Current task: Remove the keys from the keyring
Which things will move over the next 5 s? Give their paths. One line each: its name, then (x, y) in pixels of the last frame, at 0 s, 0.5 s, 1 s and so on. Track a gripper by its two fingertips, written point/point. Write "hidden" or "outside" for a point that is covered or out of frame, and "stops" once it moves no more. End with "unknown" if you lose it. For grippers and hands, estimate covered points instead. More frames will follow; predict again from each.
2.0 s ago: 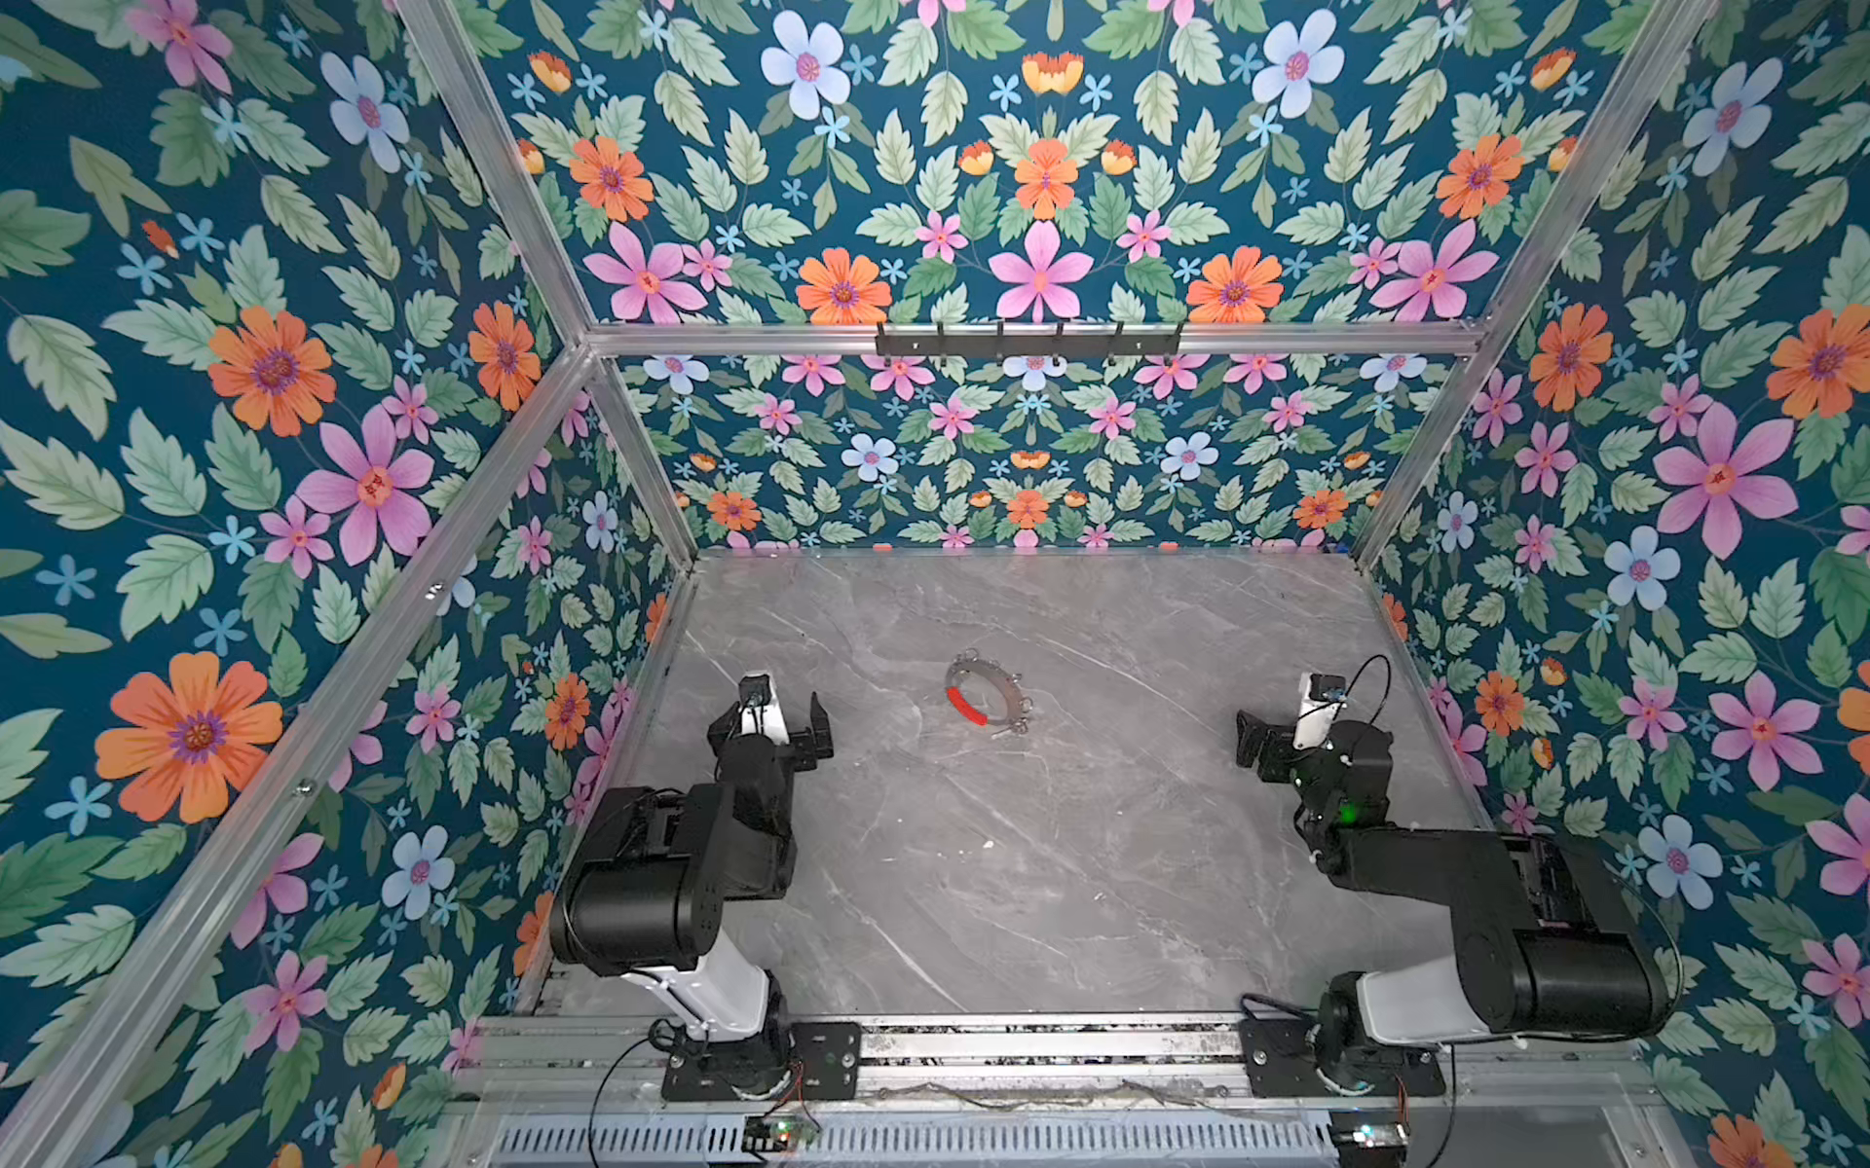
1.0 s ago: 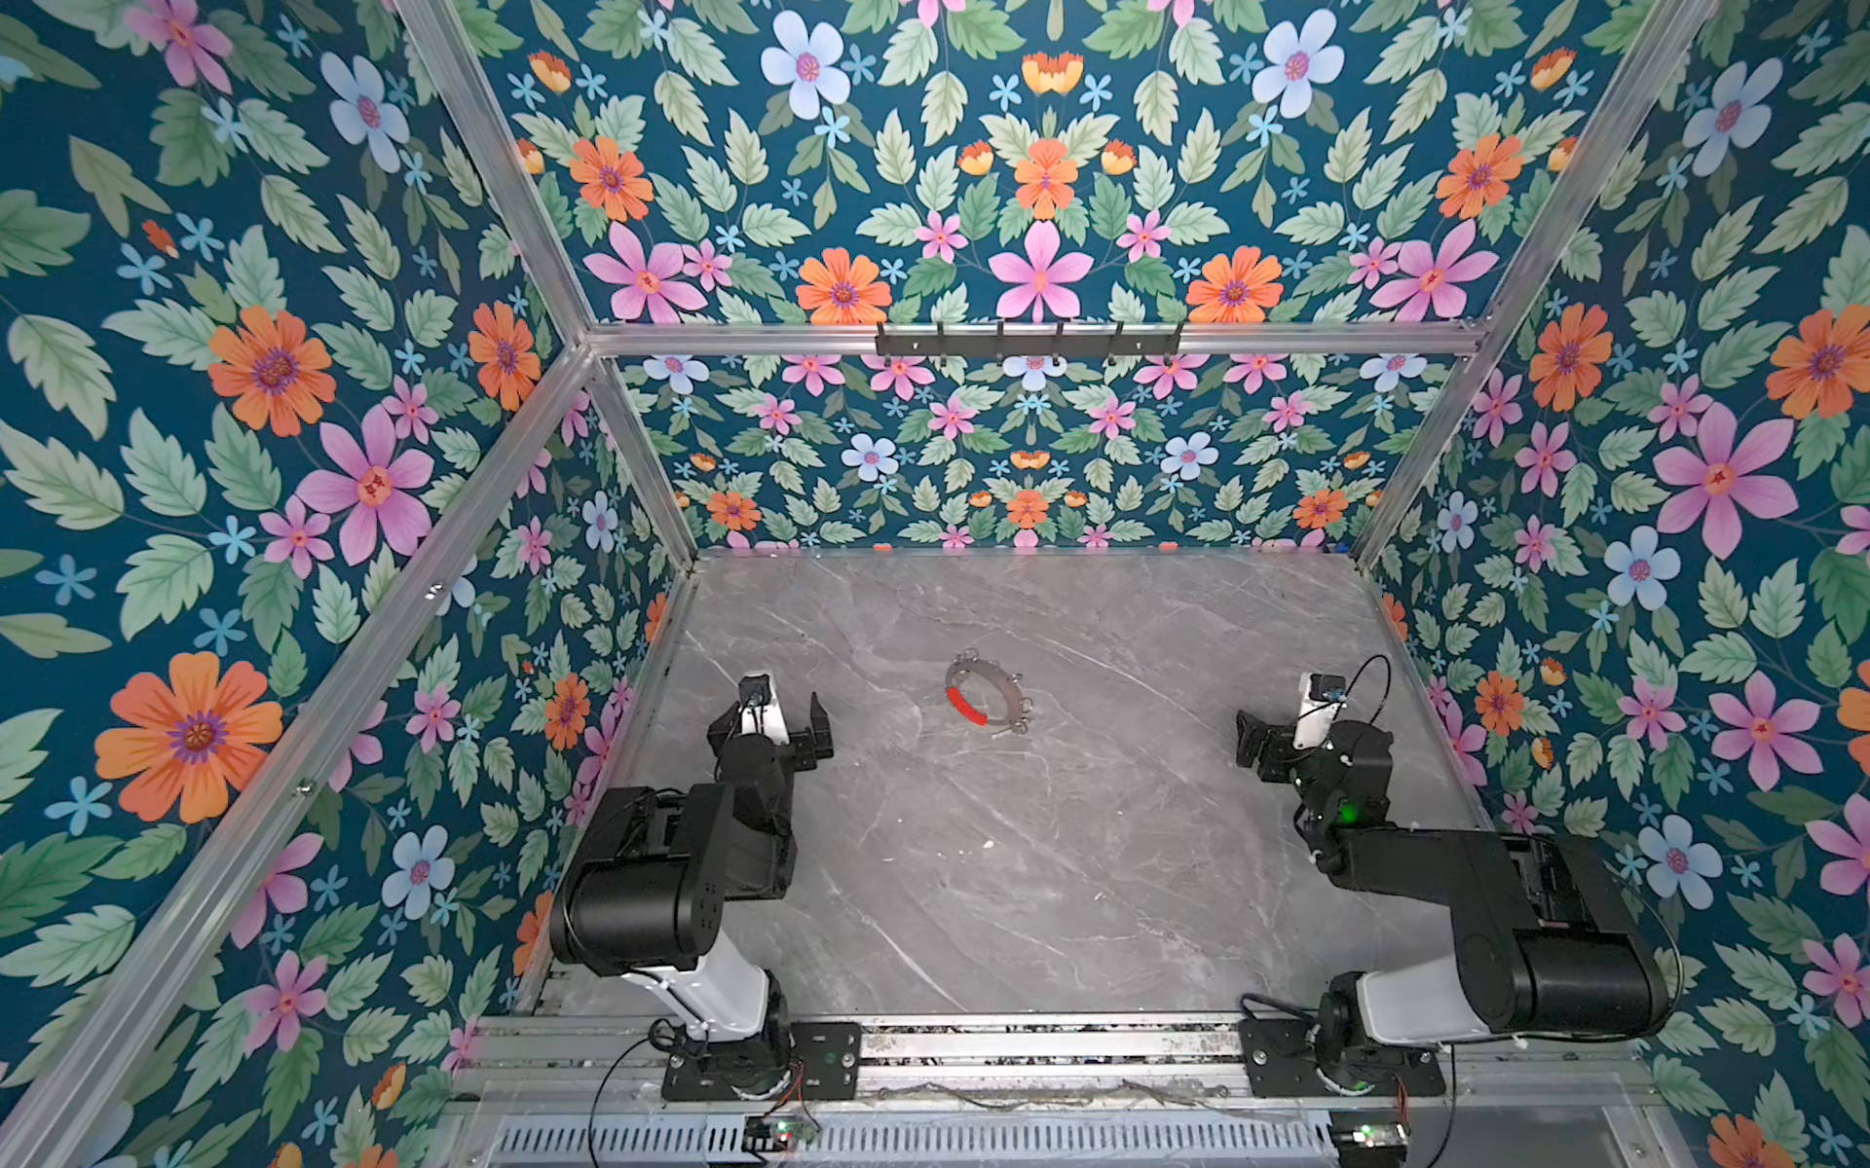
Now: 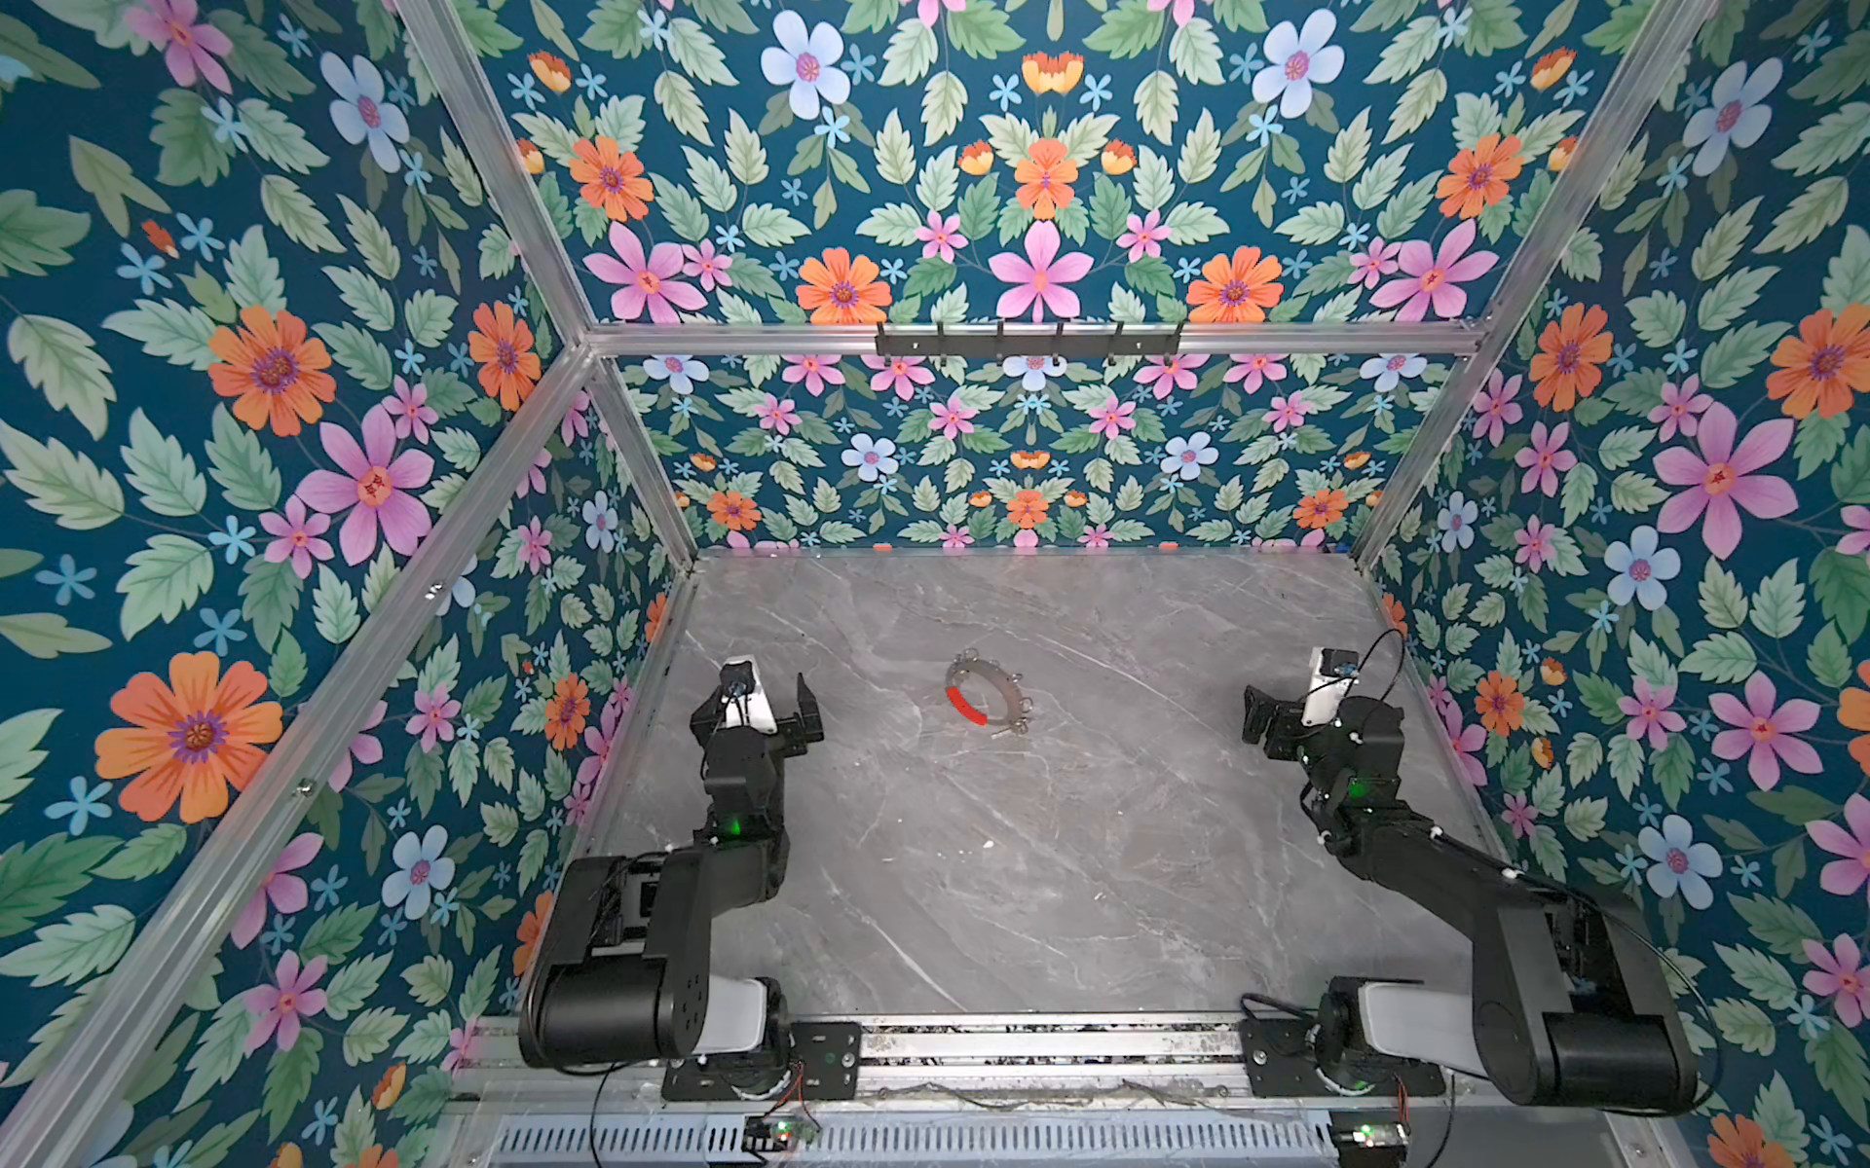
robot's left gripper: (717, 690)/(791, 677) (662, 720)/(708, 660) (768, 673)/(807, 634) (899, 684)/(935, 675) (925, 648)/(961, 645) (934, 651)/(961, 652) (941, 654)/(958, 655) (947, 653)/(959, 654) (956, 657)/(957, 657) (978, 642)/(979, 642) (1022, 670)/(1023, 671)
robot's right gripper: (1250, 690)/(1320, 697) (1259, 665)/(1327, 691) (1219, 664)/(1264, 704) (1144, 698)/(1186, 717) (1131, 705)/(1169, 720) (1131, 712)/(1170, 725) (1131, 709)/(1169, 723) (1133, 706)/(1172, 719) (1134, 706)/(1173, 720) (1135, 702)/(1182, 719) (1135, 695)/(1171, 703)

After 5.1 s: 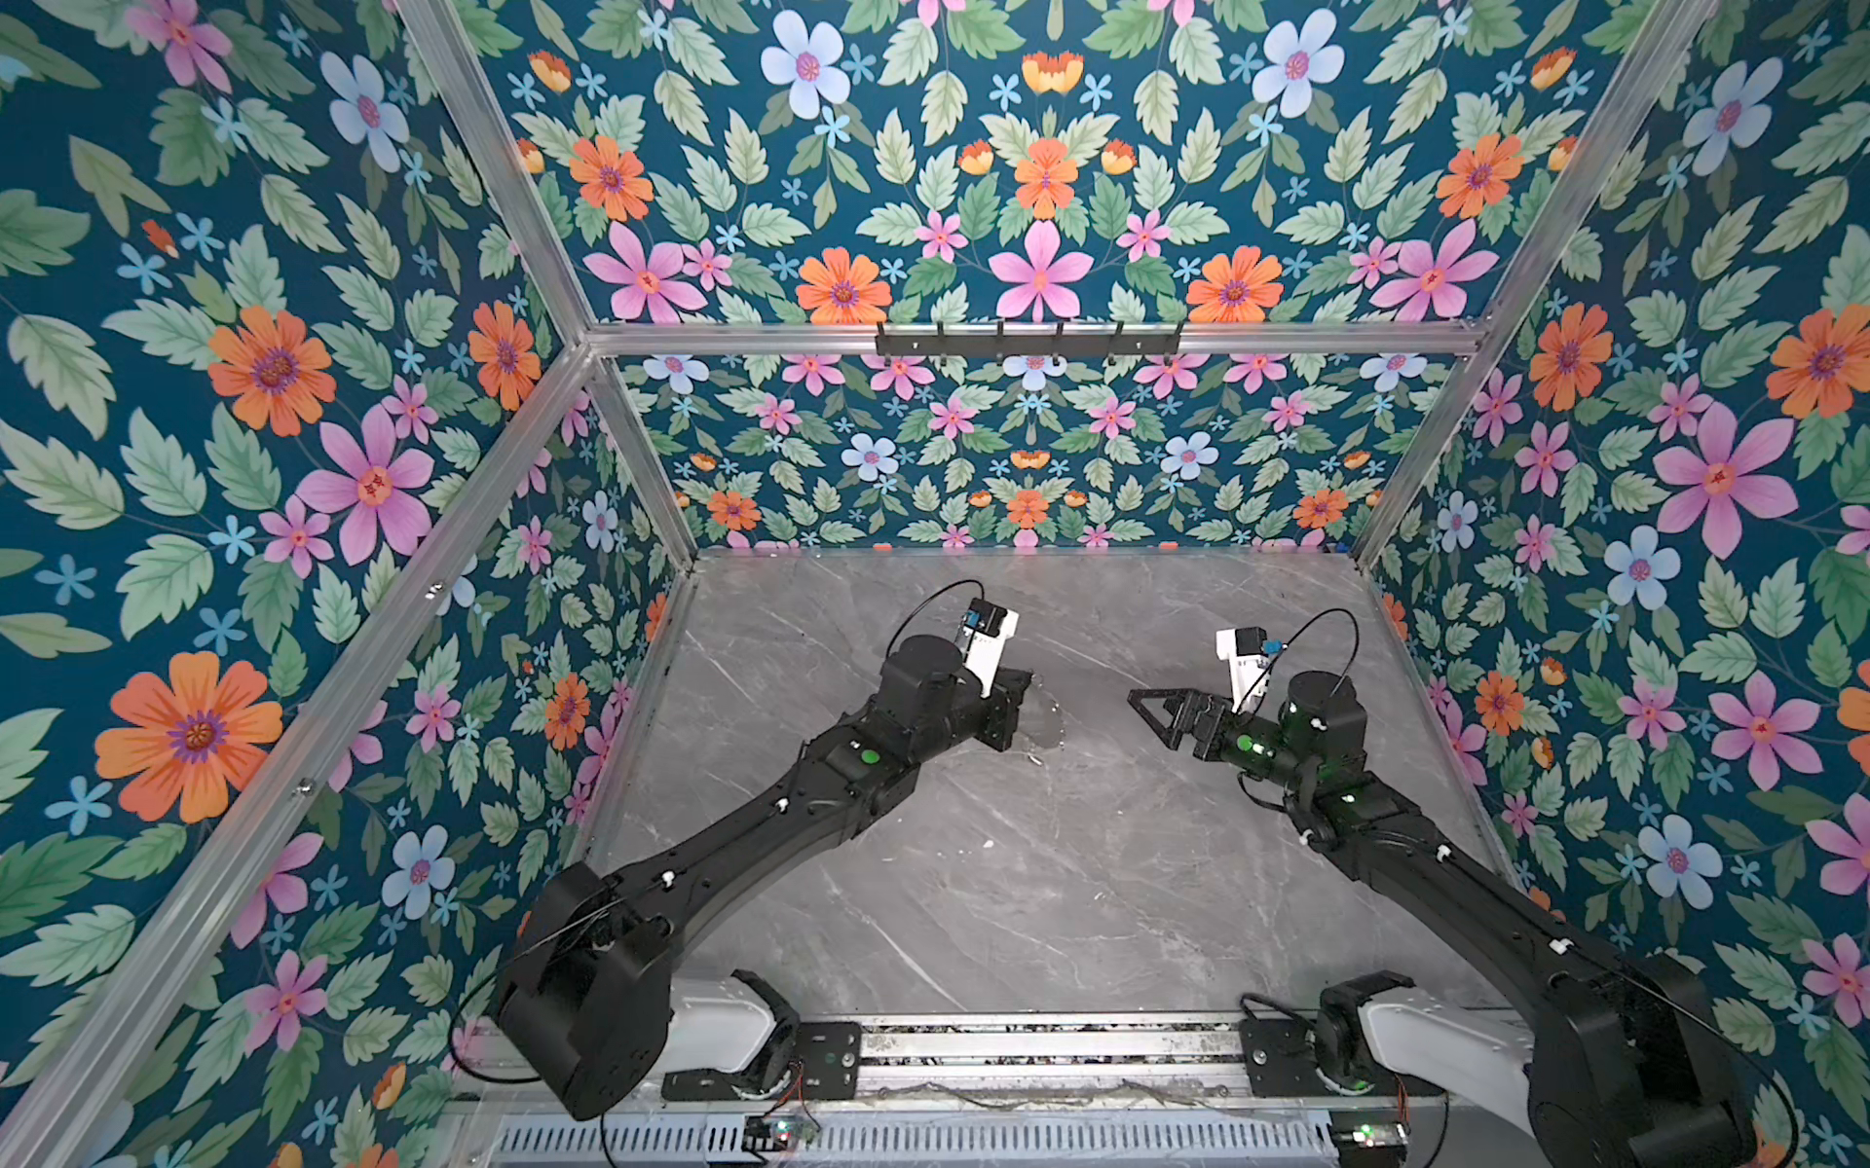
metal keyring with red grip and small keys: (1026, 715) (1037, 750) (1087, 785) (1084, 798) (1085, 812) (1097, 823) (1086, 818) stops
robot's left gripper: (1026, 675)/(1026, 675) (1044, 713)/(1044, 713) (1079, 736)/(1079, 736) (1091, 759)/(1091, 759) (1093, 771)/(1093, 771) (1097, 782)/(1097, 782) (1094, 774)/(1094, 775) (1093, 771)/(1093, 771) (1093, 770)/(1093, 771) (1068, 729)/(1083, 769) (1082, 743)/(1091, 767)
robot's right gripper: (1132, 695)/(1166, 702) (1135, 722)/(1147, 716) (1115, 767)/(1122, 737) (1128, 764)/(1131, 736) (1121, 789)/(1119, 755) (1114, 791)/(1113, 764) (1105, 800)/(1104, 769) (1100, 790)/(1099, 771) (1098, 772)/(1098, 769) stops

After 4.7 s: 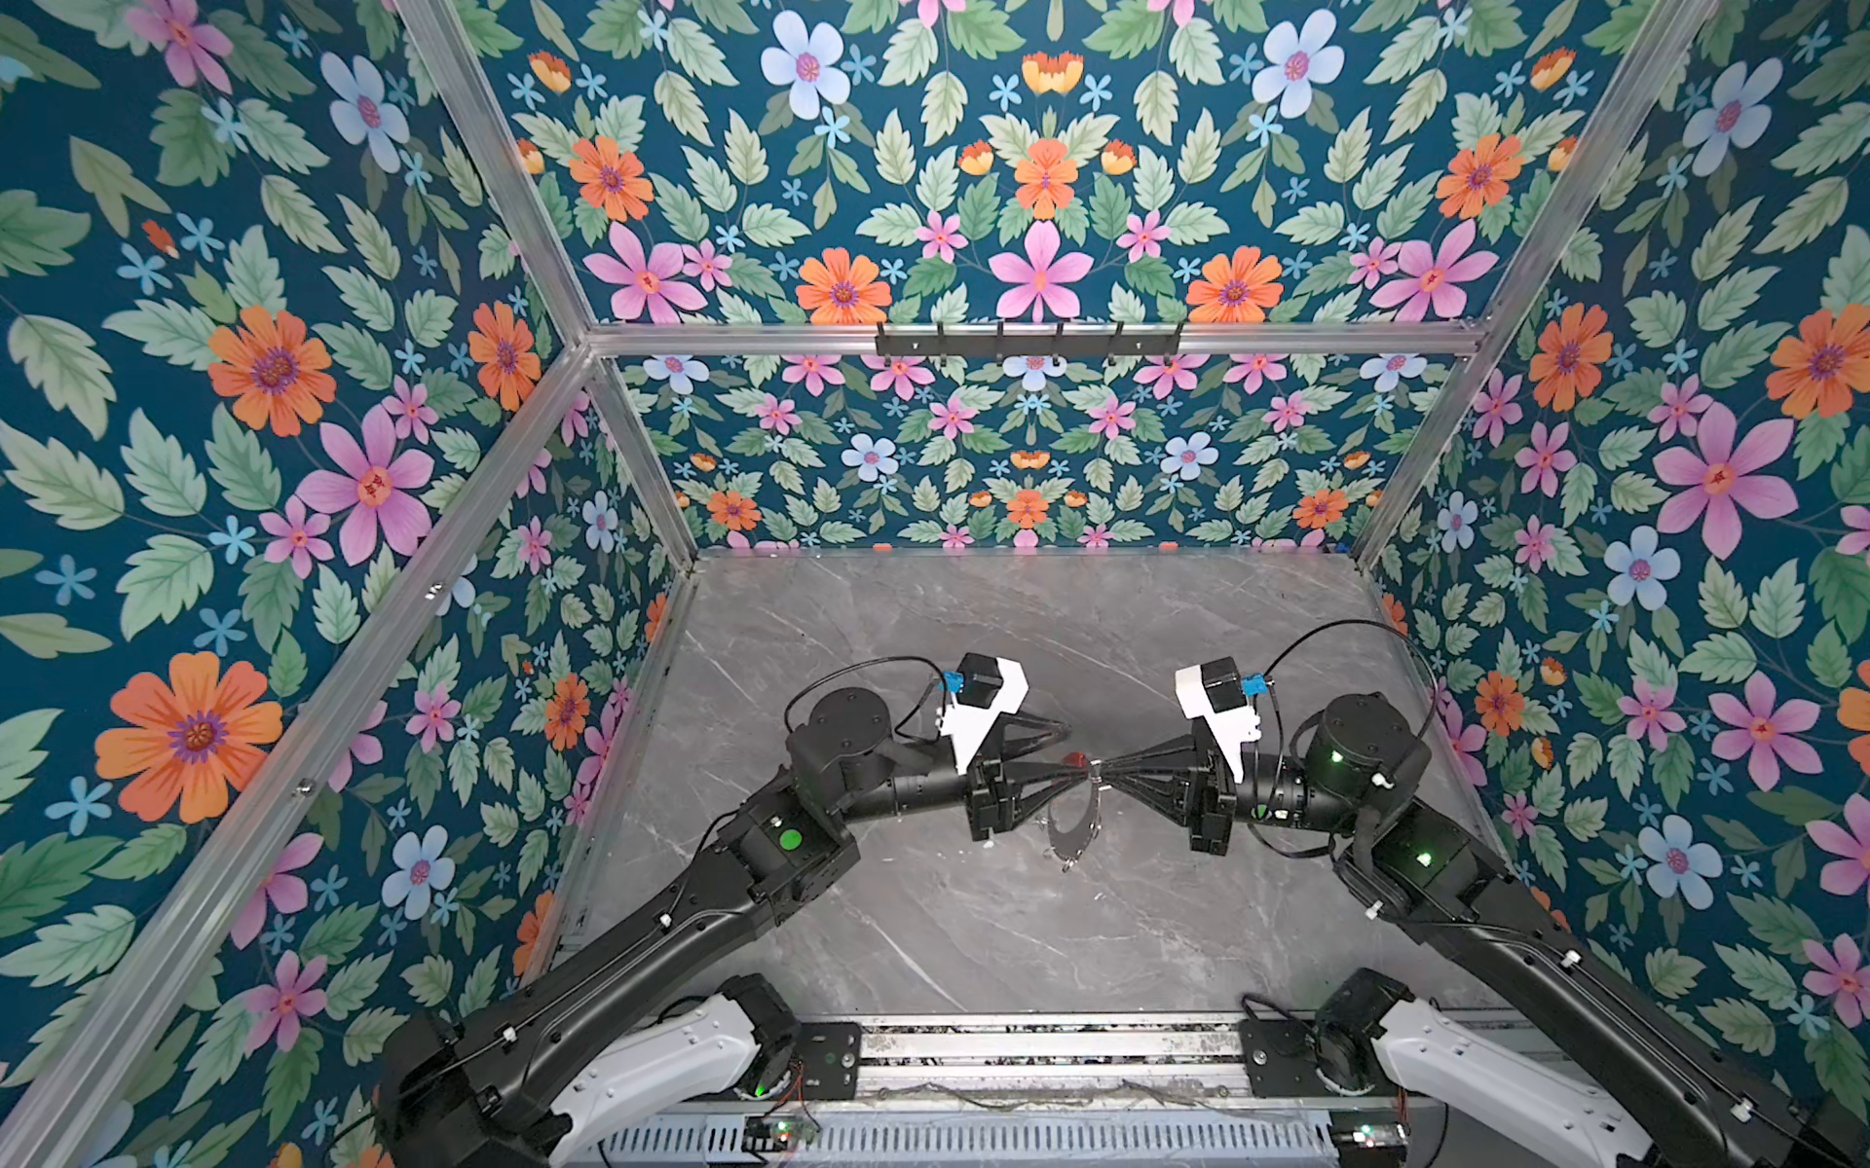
robot's left gripper: (1071, 731)/(1086, 769) (1081, 747)/(1089, 768) (1089, 755)/(1093, 769) (1080, 771)/(1080, 772) (1083, 790)/(1083, 791) (1083, 792)/(1083, 792) (1082, 777)/(1082, 777) (1073, 752)/(1078, 781) (1070, 736)/(1083, 777) (1084, 733)/(1097, 775) (1098, 751)/(1103, 772)
robot's right gripper: (1103, 771)/(1103, 769) (1106, 771)/(1106, 769) (1105, 767)/(1105, 766) (1124, 794)/(1127, 753) (1132, 795)/(1133, 767) (1119, 791)/(1115, 764) (1102, 781)/(1099, 769) (1103, 765)/(1103, 763) stops

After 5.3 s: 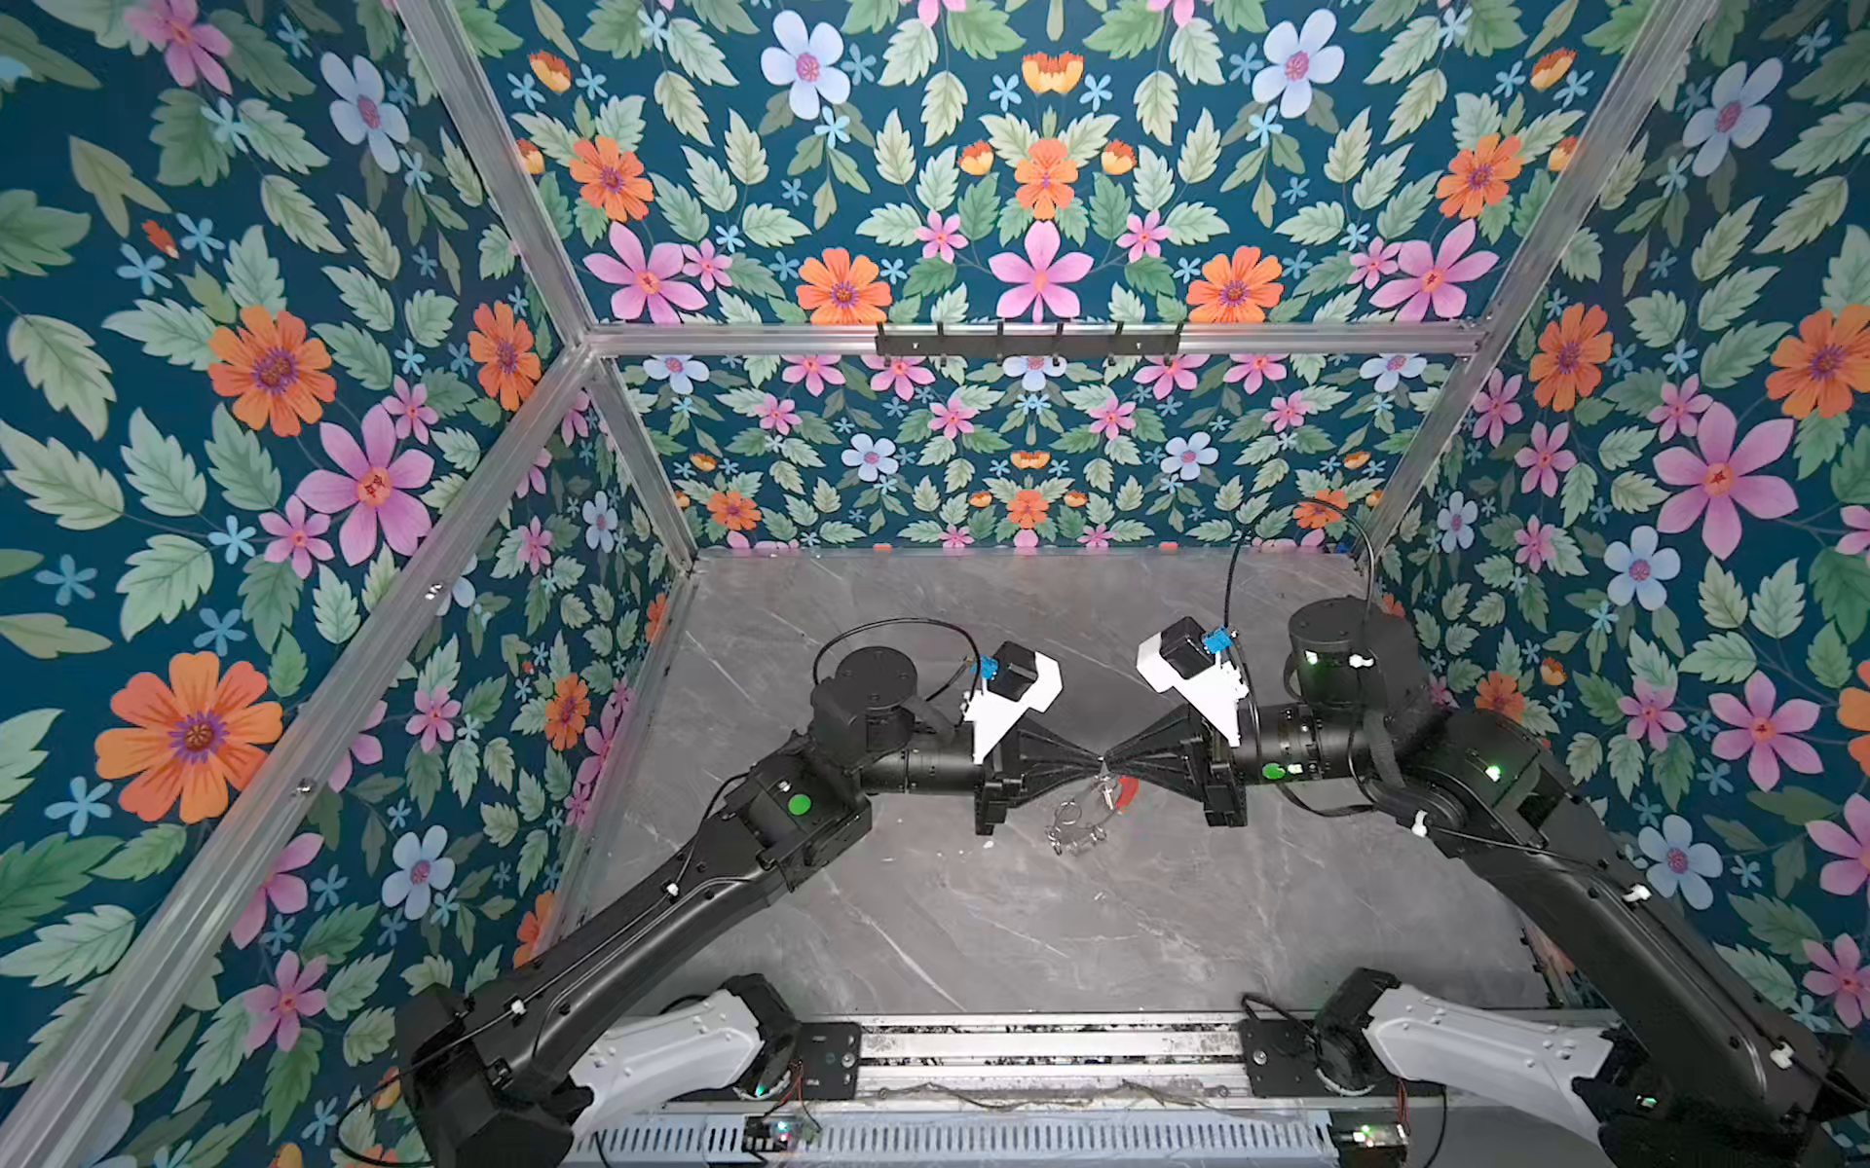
metal keyring with red grip and small keys: (1096, 806) (1072, 800) (1041, 767) (1037, 765) (1039, 779) (1033, 778) (1044, 785) (1070, 800) stops
robot's left gripper: (1101, 764)/(1101, 765) (1071, 744)/(1071, 745) (1038, 724)/(1038, 725) (1030, 723)/(1030, 724) (1027, 722)/(1027, 722) (1028, 721)/(1028, 721) (1017, 706)/(1033, 736) (1040, 714)/(1061, 754) (1060, 732)/(1070, 754) (1065, 744)/(1073, 763) (1068, 750)/(1073, 764)
robot's right gripper: (1108, 761)/(1109, 759) (1100, 749)/(1105, 732) (1093, 761)/(1103, 712) (1066, 729)/(1069, 693) (1052, 738)/(1050, 720) (1048, 727)/(1048, 725) (1061, 730)/(1061, 728) (1082, 751)/(1083, 749) stops

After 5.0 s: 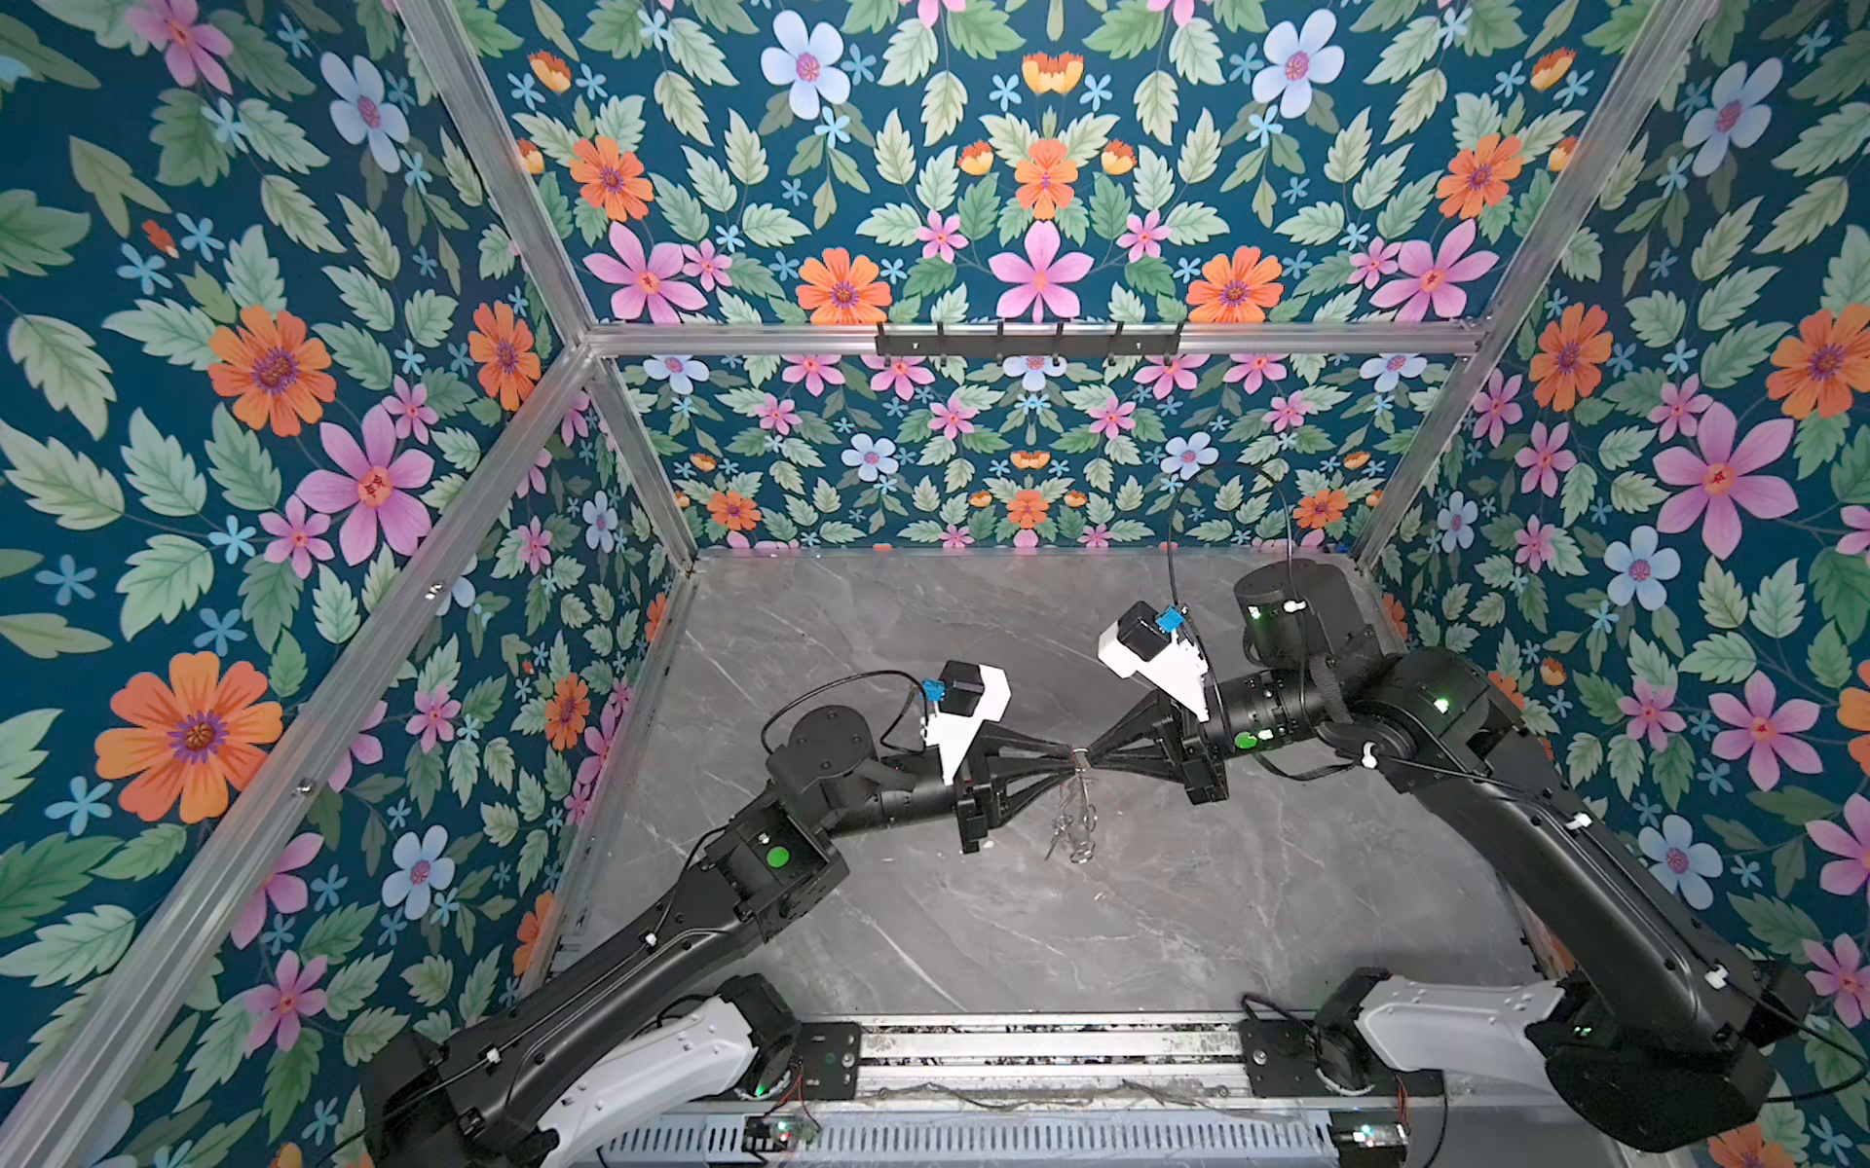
robot's left gripper: (1068, 750)/(1073, 764) (1073, 760)/(1073, 761) (1047, 756)/(1047, 756) (1054, 753)/(1054, 753) (1052, 760)/(1052, 760) (1057, 763)/(1057, 763) (1067, 787)/(1067, 788) (1072, 793)/(1072, 794) (1073, 788)/(1073, 789) stops
robot's right gripper: (1090, 757)/(1091, 755) (1089, 762)/(1089, 760) (1098, 772)/(1104, 731) (1107, 774)/(1111, 730) (1101, 790)/(1102, 747) (1084, 827)/(1081, 780) (1094, 815)/(1095, 779) (1089, 829)/(1087, 793) (1083, 823)/(1081, 804) stops

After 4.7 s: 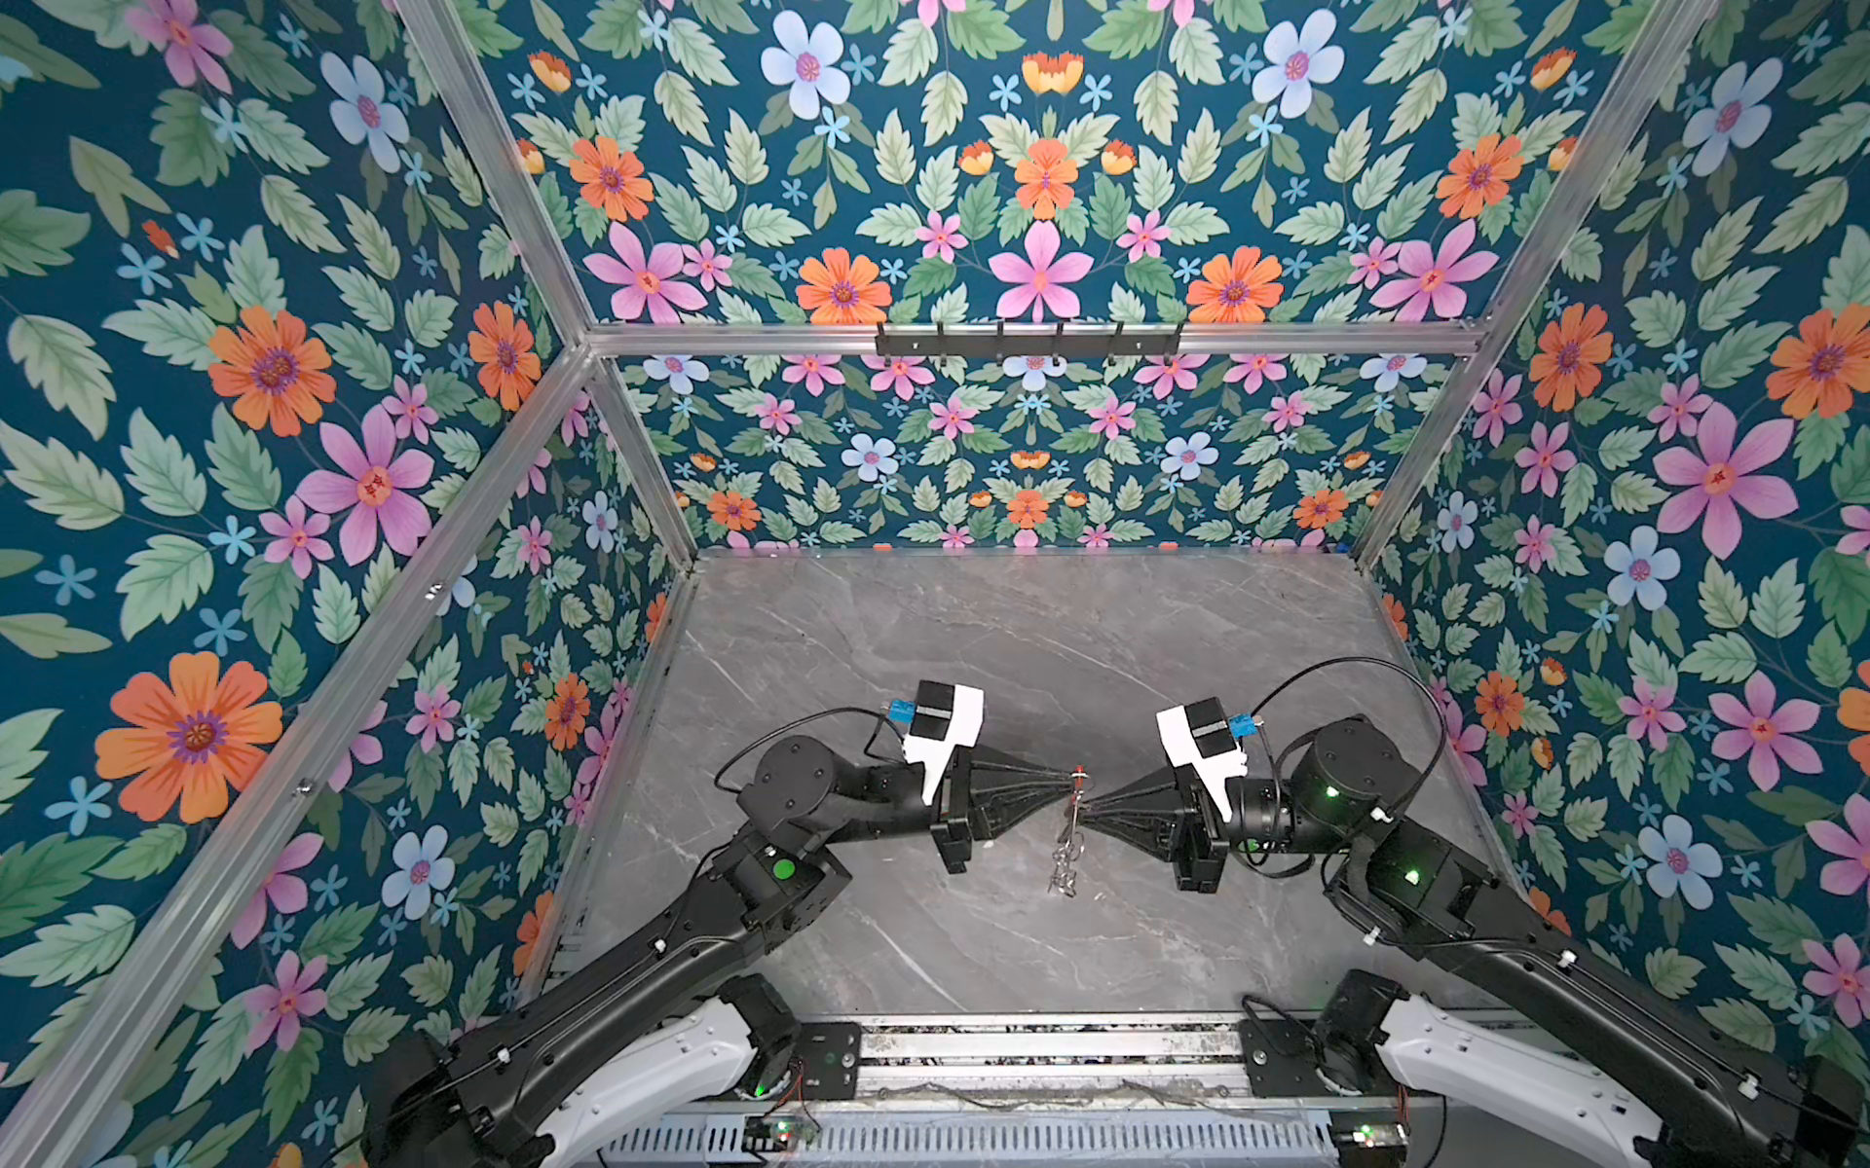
metal keyring with red grip and small keys: (1069, 829) (1064, 819) (1061, 812) (1063, 813) (1063, 821) (1059, 814) (1061, 806) (1057, 792) (1052, 790) (1048, 792) (1032, 796)
robot's left gripper: (1071, 778)/(1071, 778) (1066, 776)/(1066, 776) (1065, 776)/(1065, 776) (1061, 775)/(1061, 775) (1052, 770)/(1052, 771) (1047, 764)/(1047, 764) (1047, 756)/(1047, 756) (1050, 750)/(1050, 750) (1054, 755)/(1054, 755) (1050, 753)/(1050, 754) (1031, 753)/(1031, 753)
robot's right gripper: (1080, 814)/(1080, 811) (1091, 815)/(1091, 812) (1096, 812)/(1096, 810) (1104, 798)/(1104, 796) (1105, 788)/(1105, 785) (1106, 779)/(1106, 777) (1105, 762)/(1105, 759) (1095, 745)/(1095, 743) (1079, 744)/(1080, 742) (1047, 746)/(1048, 744) (1017, 752)/(1019, 748)

